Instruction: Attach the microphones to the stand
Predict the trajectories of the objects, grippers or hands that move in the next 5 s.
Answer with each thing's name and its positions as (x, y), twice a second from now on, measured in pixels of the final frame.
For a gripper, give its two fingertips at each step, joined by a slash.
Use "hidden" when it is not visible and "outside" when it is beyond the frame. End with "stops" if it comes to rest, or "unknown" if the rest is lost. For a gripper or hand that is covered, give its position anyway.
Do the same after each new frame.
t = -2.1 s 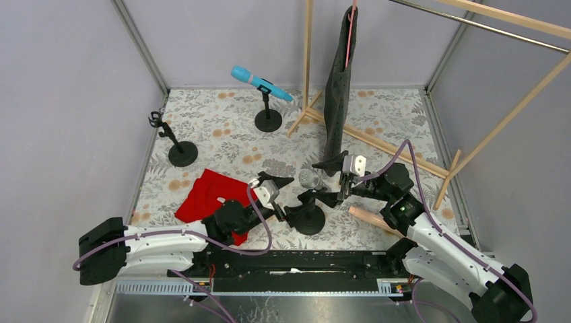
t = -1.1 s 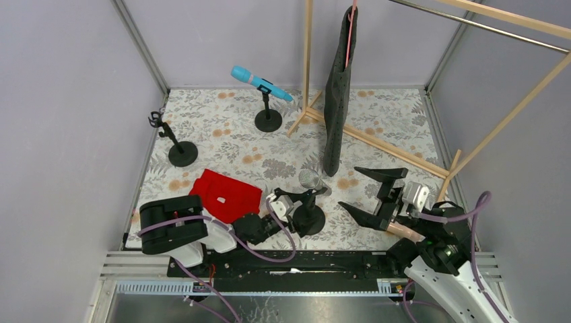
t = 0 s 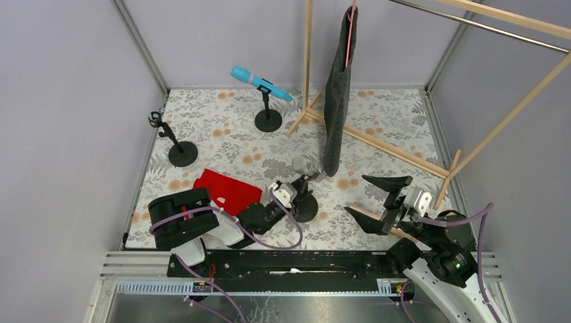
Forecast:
silver microphone: (306, 168) (295, 123) (297, 114) (299, 105) (282, 104) (257, 93) (266, 87) stops
black microphone stand: (304, 199) (297, 157) (299, 150) (300, 142) (283, 142) (264, 131) (271, 126) stops
robot's left gripper: (308, 184)/(312, 189) (299, 142)/(304, 145) (305, 124)/(310, 126) (307, 120)/(311, 122) (284, 131)/(289, 133) (263, 116)/(268, 117) (272, 111)/(277, 112) (260, 114)/(281, 121) (230, 139)/(253, 137) (184, 153)/(204, 137) (168, 156)/(185, 138)

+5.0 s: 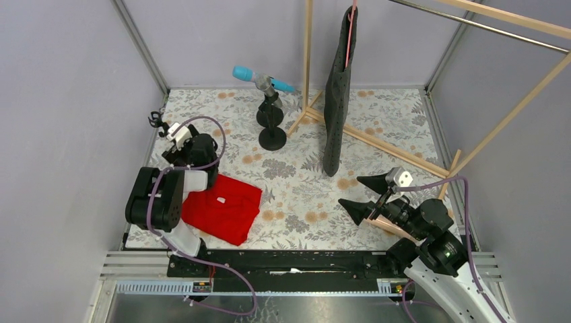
black microphone stand: (176, 144) (176, 140) (176, 135) (182, 133) (193, 132) (215, 143) (250, 171) (283, 198) (296, 217) stops
robot's left gripper: (167, 156)/(184, 137) (171, 140)/(187, 123) (168, 134)/(180, 118) (166, 127)/(173, 118) (171, 124)/(175, 120) (203, 128)/(208, 124) (251, 155)/(256, 156) (294, 189)/(297, 193) (306, 205)/(309, 210) stops
robot's right gripper: (339, 198)/(356, 178) (339, 198)/(356, 177) (338, 198)/(355, 177) (337, 198)/(355, 177) (337, 198)/(355, 178) (343, 183)/(364, 171) (348, 183)/(372, 183) (361, 191)/(382, 209) (377, 199)/(387, 225) (372, 206)/(381, 230) (372, 207)/(377, 220)

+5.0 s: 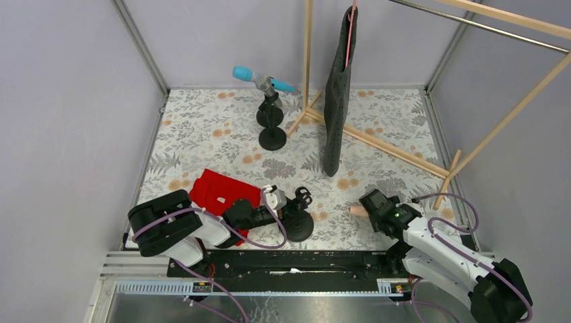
pink microphone: (385, 216) (365, 202) (358, 201) (353, 202) (353, 202) (354, 202) (358, 197) (363, 185) (364, 174) (348, 177) (339, 170)
robot's left gripper: (309, 207)/(311, 213) (310, 207)/(312, 213) (308, 207)/(309, 213) (307, 208)/(309, 214) (308, 209)/(310, 214) (309, 209)/(311, 215) (306, 204)/(311, 221) (295, 193)/(305, 216) (294, 187)/(305, 210) (299, 191)/(306, 208) (305, 198)/(307, 205)
robot's right gripper: (372, 207)/(376, 219) (356, 205)/(362, 210) (341, 207)/(361, 213) (343, 192)/(365, 199) (348, 189)/(368, 197) (353, 187)/(362, 190) (356, 182)/(365, 185) (363, 170)/(372, 172) (362, 164)/(370, 161) (340, 178)/(346, 169) (327, 178)/(330, 164)

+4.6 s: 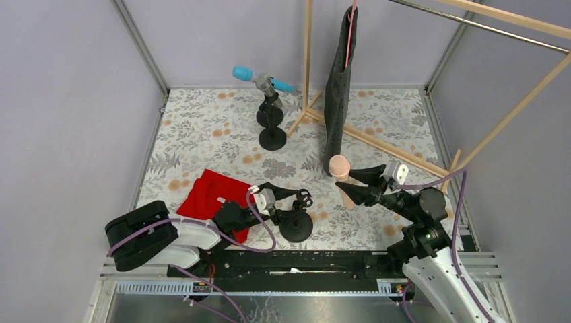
pink microphone: (344, 178) (337, 167) (317, 161) (299, 161) (293, 163) (292, 166) (296, 167) (302, 168) (312, 167) (319, 168) (326, 172)
robot's right gripper: (336, 180)/(342, 169) (327, 173)/(329, 159) (316, 154)/(316, 140) (295, 167)/(294, 152) (288, 168)/(288, 154) (287, 171)/(287, 158) (291, 174)/(292, 160) (295, 173)/(298, 160) (306, 171)/(310, 159) (313, 172)/(318, 160) (322, 174)/(327, 163)

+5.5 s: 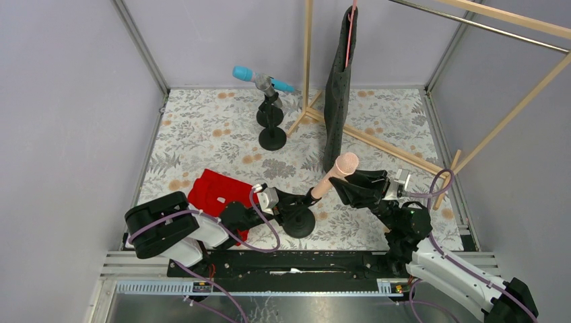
pink microphone: (334, 175) (331, 173) (333, 174) (334, 175) (336, 172) (336, 172) (336, 172) (332, 170) (307, 163) (297, 165) (291, 172)
robot's right gripper: (329, 177)/(334, 167) (325, 175)/(331, 166) (324, 176)/(330, 167) (328, 178)/(334, 170) (311, 200)/(324, 182) (313, 181)/(328, 162) (322, 169)/(337, 155) (325, 164)/(333, 156) (295, 161)/(302, 149) (275, 172)/(278, 159) (278, 174)/(282, 161)

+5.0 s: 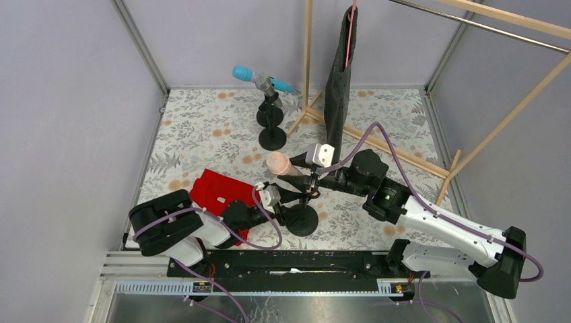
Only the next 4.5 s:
pink microphone: (291, 172) (297, 160) (297, 154) (297, 152) (297, 152) (297, 153) (298, 153) (301, 155) (302, 158) (302, 161)
robot's left gripper: (306, 195)/(312, 208) (298, 180)/(311, 203) (292, 179)/(306, 196) (297, 175)/(308, 187) (299, 176)/(310, 189) (304, 179)/(309, 186) (305, 180)/(310, 187) (304, 181)/(309, 189) stops
robot's right gripper: (278, 174)/(282, 161) (285, 159)/(292, 147) (285, 144)/(294, 135) (284, 146)/(294, 137) (284, 146)/(293, 138) (284, 146)/(293, 138) (285, 148)/(295, 139) (289, 152)/(298, 144) (288, 157)/(297, 149) (289, 161)/(298, 153)

